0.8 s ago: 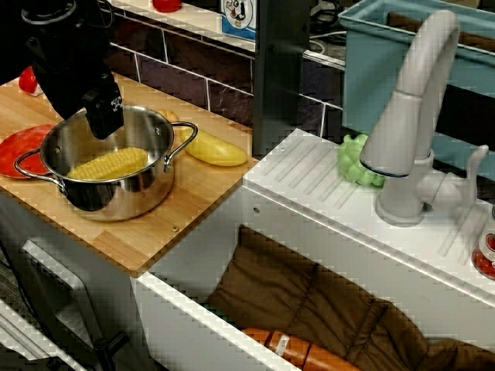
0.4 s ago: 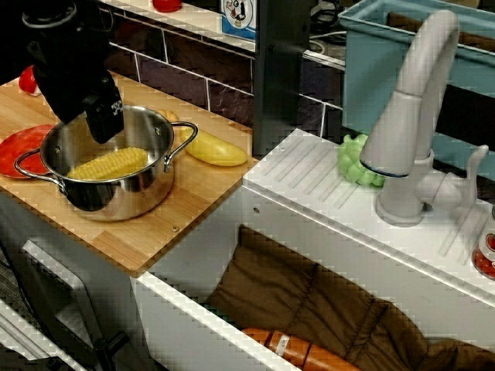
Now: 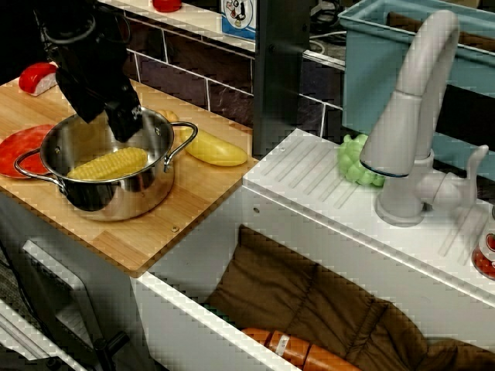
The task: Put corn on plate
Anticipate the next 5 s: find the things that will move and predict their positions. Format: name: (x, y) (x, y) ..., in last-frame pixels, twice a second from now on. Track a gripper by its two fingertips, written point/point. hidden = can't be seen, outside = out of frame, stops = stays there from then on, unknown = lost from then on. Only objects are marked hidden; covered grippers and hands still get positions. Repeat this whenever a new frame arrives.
yellow corn cob: (108, 167) (108, 167) (108, 167) (108, 167) (108, 167) (100, 157) (96, 126) (91, 94) (55, 85) (20, 87) (22, 115)
black robot gripper: (127, 138)/(90, 120) (129, 157)/(95, 137) (121, 167)/(89, 148) (118, 171)/(85, 153) (119, 176)/(84, 158) (120, 169)/(86, 151) (118, 133)/(85, 117) (116, 98)/(84, 83) (81, 88)/(50, 73) (46, 86)/(16, 71) (39, 94)/(9, 77)

